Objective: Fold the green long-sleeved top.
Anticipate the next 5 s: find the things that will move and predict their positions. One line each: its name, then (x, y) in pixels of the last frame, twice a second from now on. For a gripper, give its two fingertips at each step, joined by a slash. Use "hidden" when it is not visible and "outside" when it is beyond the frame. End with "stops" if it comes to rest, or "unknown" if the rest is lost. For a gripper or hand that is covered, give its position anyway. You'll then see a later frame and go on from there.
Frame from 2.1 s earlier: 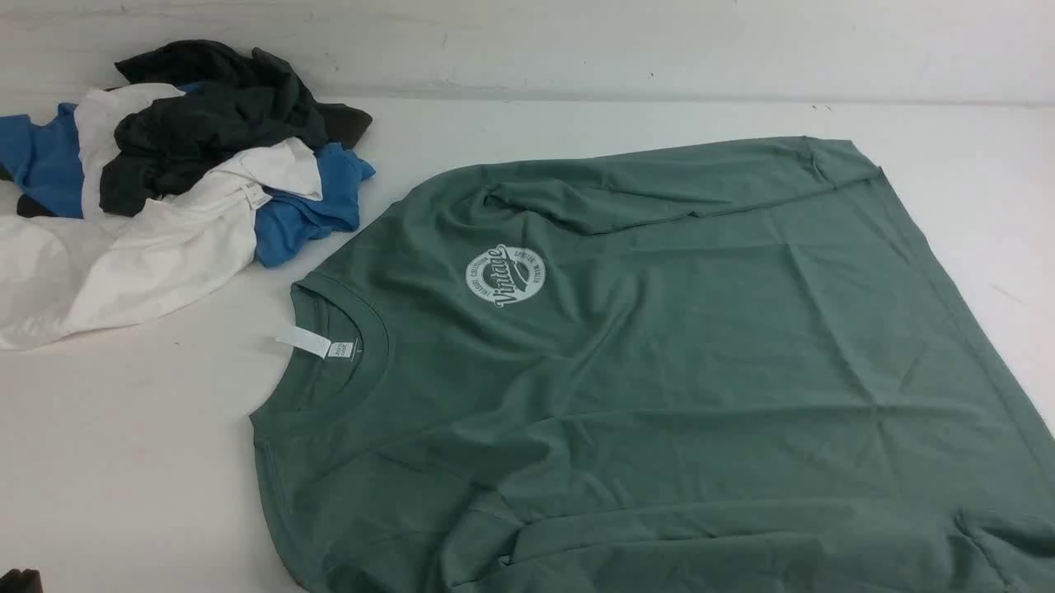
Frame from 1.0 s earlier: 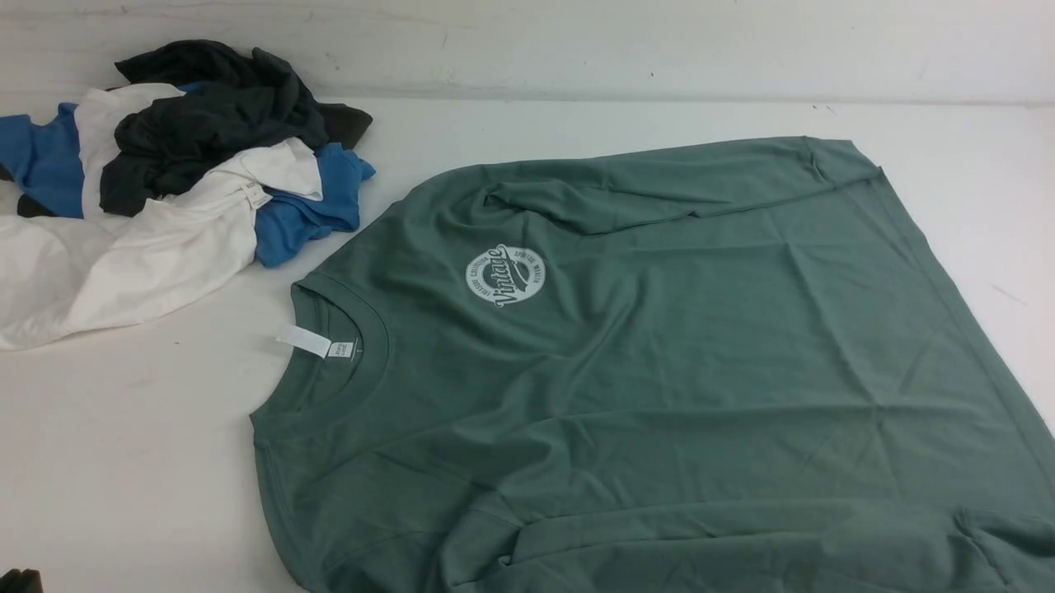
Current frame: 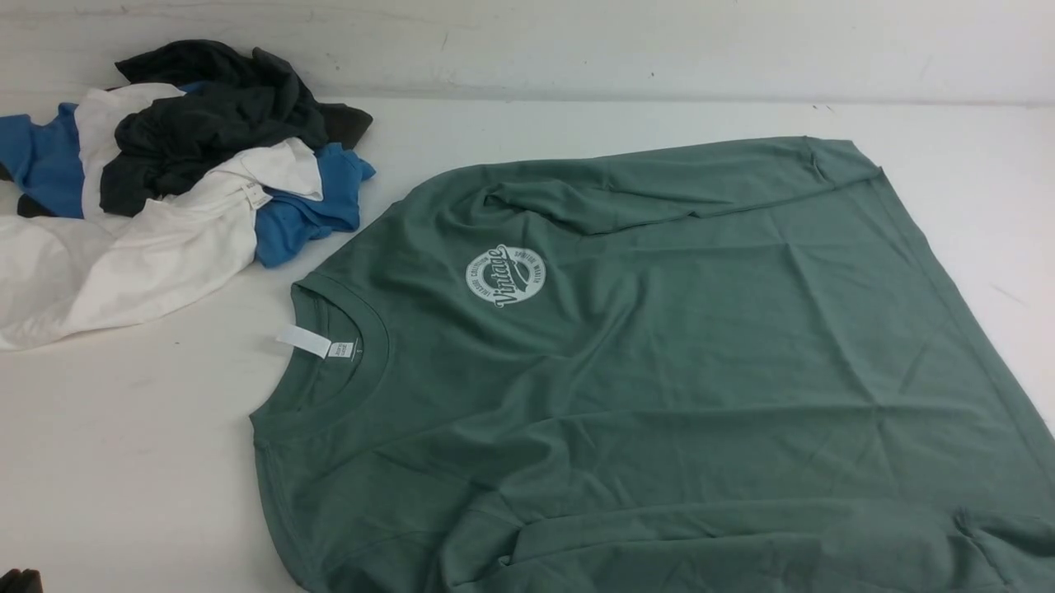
green long-sleeved top: (656, 392) (656, 392) (656, 392) (656, 392) (657, 390) (661, 381) (668, 369) (676, 356) stops
robot's left gripper: (32, 591)/(32, 591) (32, 591)/(32, 591) (62, 591)/(62, 591) (64, 591)/(65, 591) (65, 591)/(65, 591) (65, 591)/(65, 591) (65, 591)/(65, 591) (65, 591)/(65, 591) (142, 576)/(142, 576) (147, 569)/(147, 569) (156, 576)/(156, 576)
robot's right gripper: outside outside (1042, 499)/(1049, 499) (1001, 527)/outside (1011, 529)/(1021, 527) outside (990, 198)/(993, 197) (894, 245)/(944, 238) (1027, 32)/(1044, 29) (959, 88)/(965, 87) (862, 130)/(899, 142)

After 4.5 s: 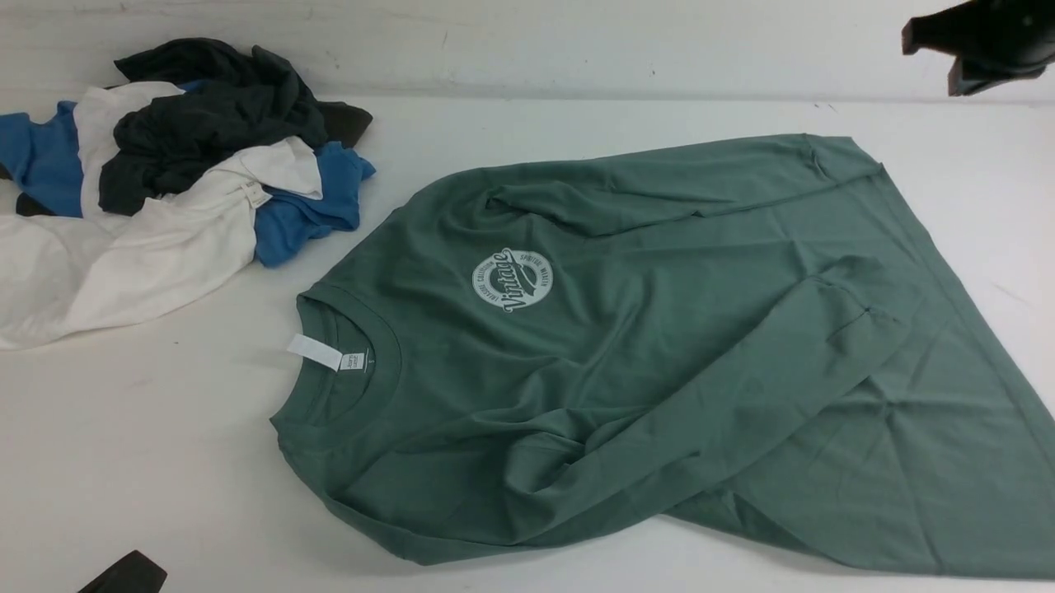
robot's left gripper: (147, 569)/(147, 569) (156, 576)/(156, 576) (166, 584)/(166, 584) (171, 588)/(171, 588) outside (128, 482)/(128, 482) (170, 442)/(170, 442) (203, 443)/(211, 441) (203, 437)/(211, 436) (188, 451)/(226, 444) (280, 555)/(330, 556)
robot's right gripper: (959, 88)/(965, 87) (862, 130)/(899, 142) (845, 162)/(880, 176) (825, 164)/(843, 168) (860, 112)/(861, 112) (1022, 1)/(1023, 1) (982, 314)/(983, 314) (960, 357)/(1017, 363) (934, 428)/(992, 433) (953, 382)/(1014, 389) outside

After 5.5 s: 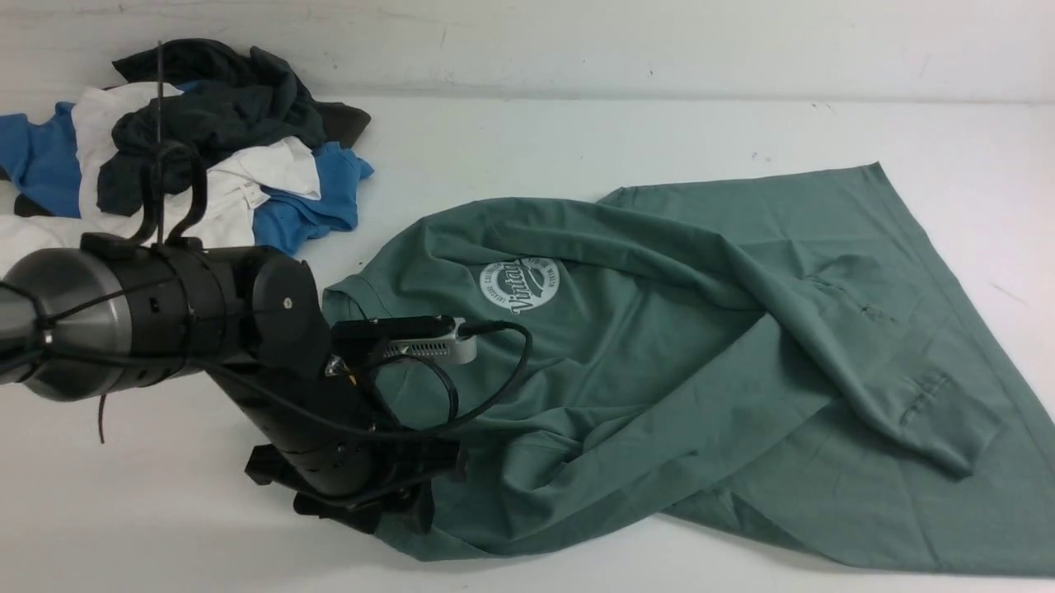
green long-sleeved top: (681, 374) (676, 377) (660, 383) (640, 390) (635, 395) (618, 440) (607, 418) (593, 350) (578, 324) stops
robot's left gripper: (383, 526)/(427, 527) (405, 554)/(414, 555) (279, 514)/(283, 515) (262, 521)/(266, 522) (246, 533)/(250, 533) outside (231, 469)/(236, 469) (291, 241)/(295, 241) (289, 230)/(293, 229) (296, 253)/(302, 251) (233, 98)/(256, 94)
robot's right gripper: outside outside outside outside outside outside outside (973, 167)/(975, 167) (874, 156)/(876, 156) (840, 189)/(861, 192) (904, 118)/(930, 116)

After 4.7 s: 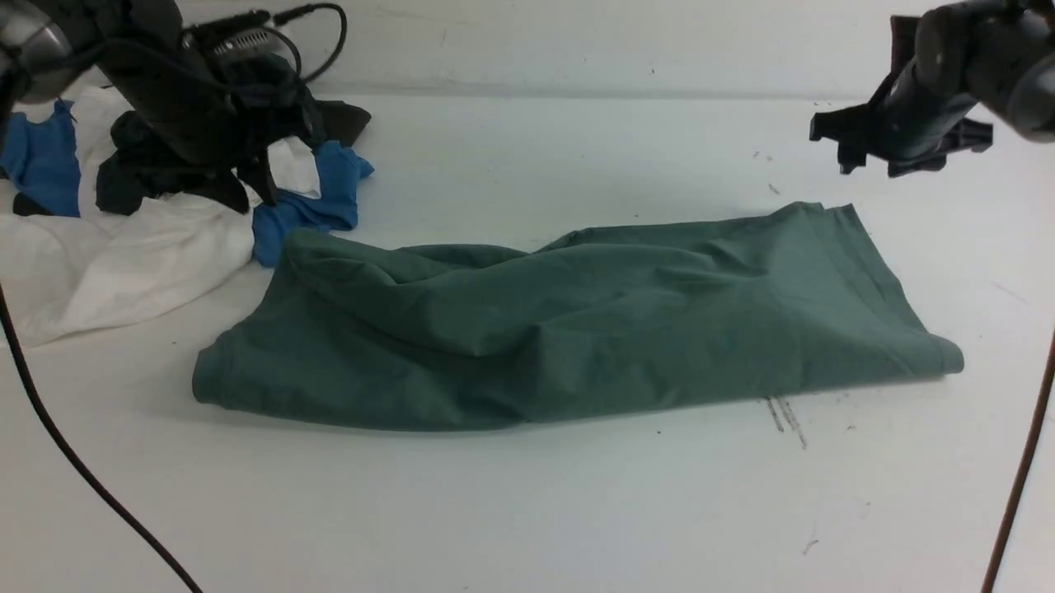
green long-sleeved top: (580, 326) (580, 326) (580, 313) (580, 304) (589, 299) (604, 297) (607, 298) (607, 298) (614, 299) (623, 300) (623, 300)
robot's left gripper: (250, 196)/(273, 191) (359, 221)/(360, 221) (442, 301)/(442, 301) (404, 218)/(404, 218) (403, 226)/(403, 226) (399, 242)/(399, 242) stops
robot's right gripper: (848, 161)/(891, 164) (934, 117)/(935, 117) (911, 183)/(911, 183) (835, 296)/(869, 295) (847, 307)/(883, 307) (897, 254)/(900, 254) (883, 285)/(917, 283) (899, 288)/(905, 287) (950, 261)/(952, 261) (982, 323)/(1009, 323) (899, 306)/(961, 320)

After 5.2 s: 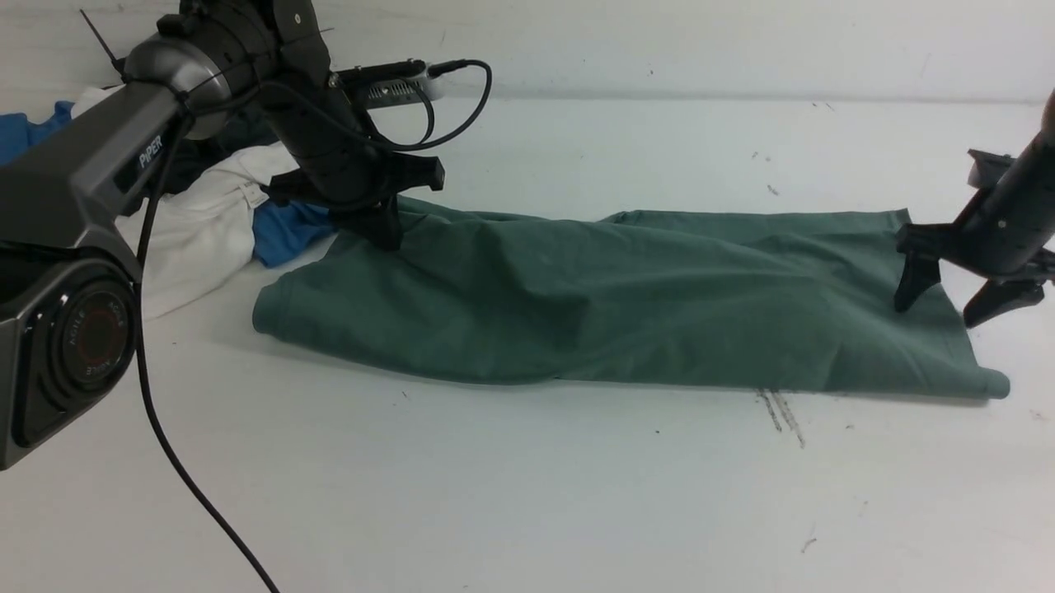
green long-sleeved top: (623, 300) (623, 298) (825, 302) (843, 299) (791, 294) (739, 289) stops
robot's left gripper: (399, 242)/(399, 242) (369, 204)/(369, 204) (185, 200)/(185, 200) (174, 220)/(175, 220) (183, 229)/(184, 229) stops
robot's right gripper: (895, 315)/(957, 328) (901, 315)/(908, 316) outside (819, 98)/(824, 100) (581, 197)/(623, 213) (718, 197)/(723, 197) (624, 201)/(624, 201) outside outside outside outside

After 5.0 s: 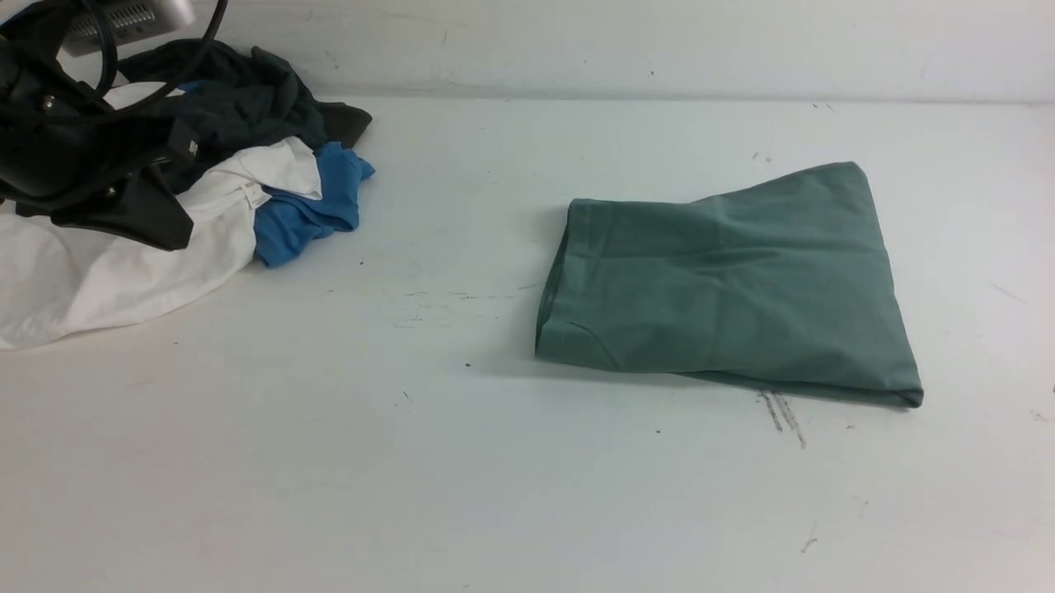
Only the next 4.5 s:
robot's left gripper: (182, 235)/(182, 235) (180, 235)/(181, 235) (171, 239)/(171, 239) (98, 270)/(98, 270) (65, 487)/(66, 487) (2, 538)/(3, 538) outside outside outside outside

